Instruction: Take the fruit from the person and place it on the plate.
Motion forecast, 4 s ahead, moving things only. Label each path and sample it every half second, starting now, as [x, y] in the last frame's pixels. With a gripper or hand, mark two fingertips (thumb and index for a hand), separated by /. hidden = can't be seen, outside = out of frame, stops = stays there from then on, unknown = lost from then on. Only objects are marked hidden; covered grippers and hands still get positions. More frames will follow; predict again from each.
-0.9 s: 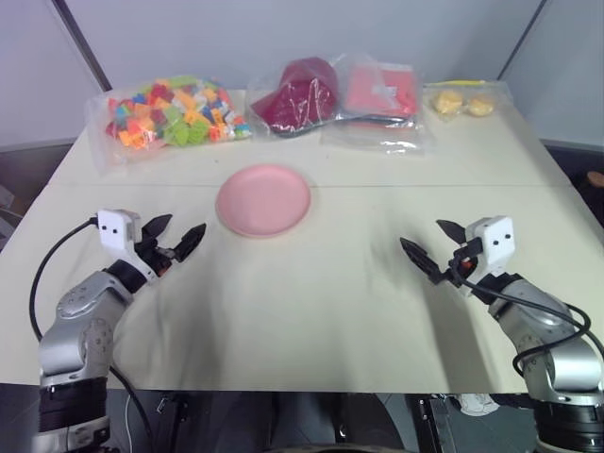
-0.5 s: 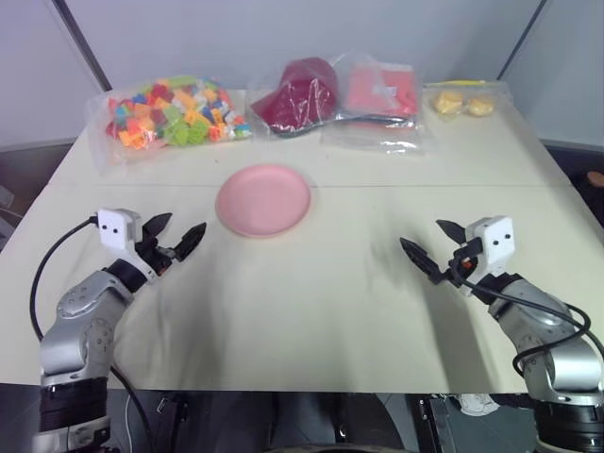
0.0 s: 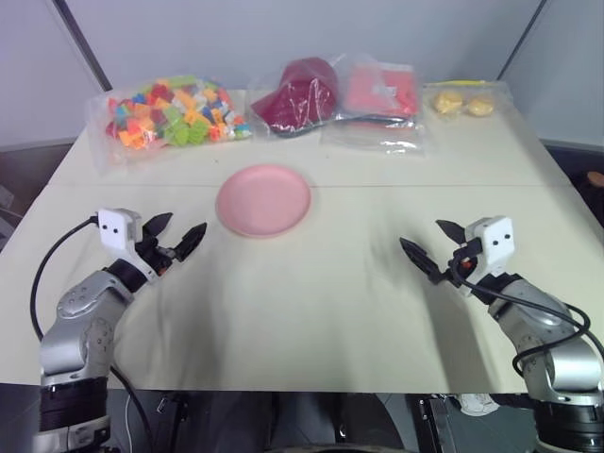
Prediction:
orange fruit: hidden hidden [433, 117] [419, 146] [418, 152] [427, 151] [425, 147] [336, 171] [292, 188]
left gripper: [173, 212]/[207, 223] [172, 212]/[206, 222] [172, 211]/[206, 223] [177, 205]/[210, 217] [206, 165]/[232, 193] [215, 161]/[239, 190] [211, 164]/[237, 190] [194, 177]/[223, 201] [169, 199]/[200, 220]
right gripper: [399, 238]/[436, 220] [399, 238]/[435, 220] [399, 238]/[434, 221] [398, 239]/[434, 221] [427, 205]/[468, 199] [429, 155]/[465, 159] [410, 149]/[445, 152] [320, 181]/[350, 167] [279, 200]/[305, 181]
human hand: outside outside [449, 99]/[415, 102] [435, 134]/[402, 130] [434, 143]/[400, 138] [447, 143]/[402, 146] [447, 139]/[398, 144] [473, 157]/[455, 154] outside

